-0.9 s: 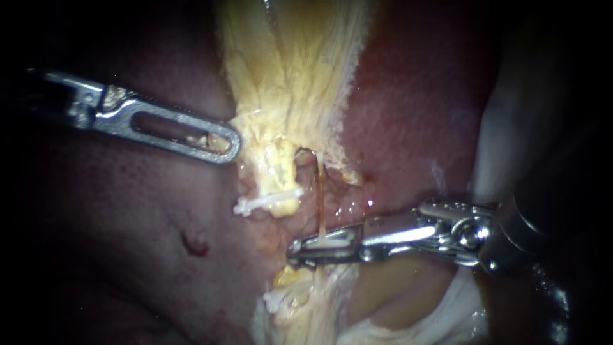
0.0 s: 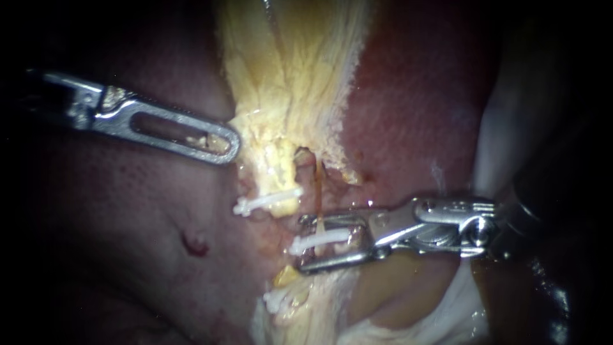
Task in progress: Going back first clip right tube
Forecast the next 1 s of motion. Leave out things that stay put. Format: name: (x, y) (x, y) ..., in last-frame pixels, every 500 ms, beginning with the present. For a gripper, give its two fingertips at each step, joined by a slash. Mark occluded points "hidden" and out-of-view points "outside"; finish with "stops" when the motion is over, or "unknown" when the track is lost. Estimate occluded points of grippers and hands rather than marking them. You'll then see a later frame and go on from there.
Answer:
white surgical clip: (268, 202) (268, 202) (285, 206)
left gripper: (239, 147)/(235, 151) (239, 148)/(235, 153) (263, 161)/(259, 166)
right gripper: (300, 220)/(301, 269) (353, 185)/(356, 240) (378, 169)/(382, 227)

